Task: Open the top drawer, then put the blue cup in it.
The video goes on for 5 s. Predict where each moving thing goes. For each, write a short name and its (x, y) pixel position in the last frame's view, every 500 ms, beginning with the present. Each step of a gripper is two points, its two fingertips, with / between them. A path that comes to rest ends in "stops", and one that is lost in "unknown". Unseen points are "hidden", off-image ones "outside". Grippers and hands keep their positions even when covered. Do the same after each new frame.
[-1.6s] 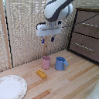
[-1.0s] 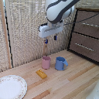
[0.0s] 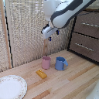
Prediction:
gripper: (57, 34)/(51, 39) (59, 32)/(53, 39) (61, 30)/(57, 38) (65, 29)/(61, 37) (70, 28)/(67, 37) (77, 26)/(74, 35) (86, 20)/(83, 29) (91, 18)/(88, 27) (93, 20)/(90, 29) (93, 23)/(89, 31) (92, 25)/(88, 33)

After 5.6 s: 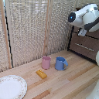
brown fabric drawer with metal handle: (89, 24) (88, 25) (87, 26) (85, 27) stops
gripper: (92, 25)/(91, 27) (89, 26)/(88, 27) (86, 26)/(85, 28) (84, 29)/(83, 30) (83, 29)/(82, 30) (85, 23)/(82, 28) (86, 19)/(80, 29) (85, 25)/(79, 34) (83, 31)/(76, 39) (78, 36)/(70, 42) (73, 42)/(65, 46)

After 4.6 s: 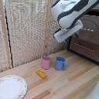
blue cup: (61, 63) (61, 63) (61, 63) (60, 63) (60, 63) (60, 63) (60, 63) (62, 59) (65, 51) (67, 42) (71, 33)
gripper: (77, 37)/(68, 43) (73, 43)/(64, 48) (72, 49)/(63, 53) (69, 57)/(61, 60) (66, 60)/(58, 63) (66, 60)/(59, 63) (64, 61)/(61, 62) (65, 58)/(65, 58) (70, 48)/(70, 48) (70, 38)/(69, 38) (76, 32)/(76, 32)

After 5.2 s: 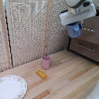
blue cup: (74, 30) (76, 24) (78, 18) (82, 9) (83, 4) hidden hidden hidden (94, 0) (91, 1) hidden
gripper: (79, 28)/(79, 28) (82, 23)/(81, 23) (83, 19)/(83, 19) (88, 7)/(88, 7) outside outside outside outside outside outside outside

